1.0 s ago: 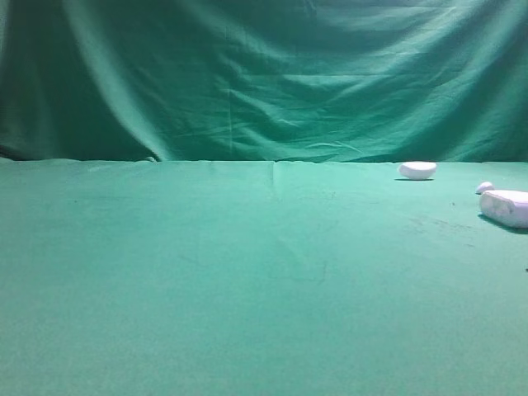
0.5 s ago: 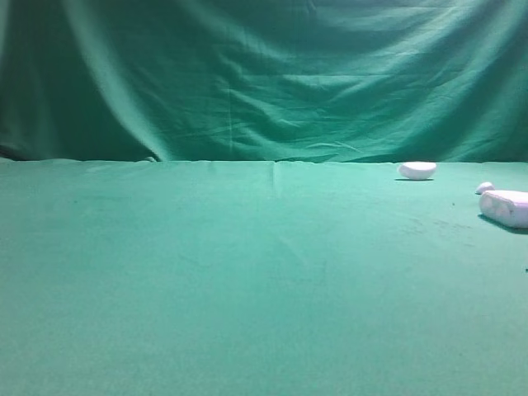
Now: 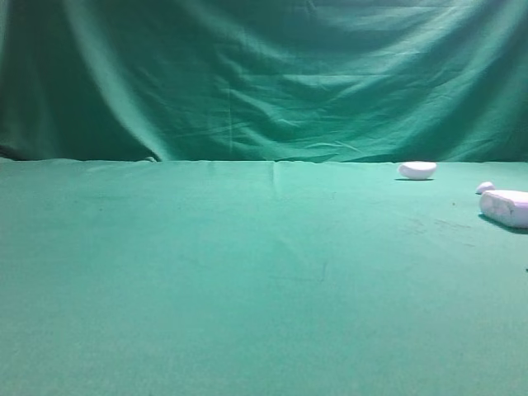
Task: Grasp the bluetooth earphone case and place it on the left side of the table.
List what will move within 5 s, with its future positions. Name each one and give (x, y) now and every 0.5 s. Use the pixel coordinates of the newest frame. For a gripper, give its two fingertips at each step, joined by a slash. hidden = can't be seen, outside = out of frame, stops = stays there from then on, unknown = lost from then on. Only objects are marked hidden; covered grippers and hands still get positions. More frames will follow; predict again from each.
white earphone case: (509, 209) (509, 209) (509, 209) (509, 209) (509, 209) (512, 209) (515, 180) (314, 71) (86, 134) (38, 196) (37, 198)
black robot gripper: outside outside outside outside (504, 197)/(526, 195) (496, 213)/(526, 210) (490, 190)/(526, 188) (285, 77)/(338, 70) (56, 142)/(111, 138) (4, 203)/(79, 198) outside

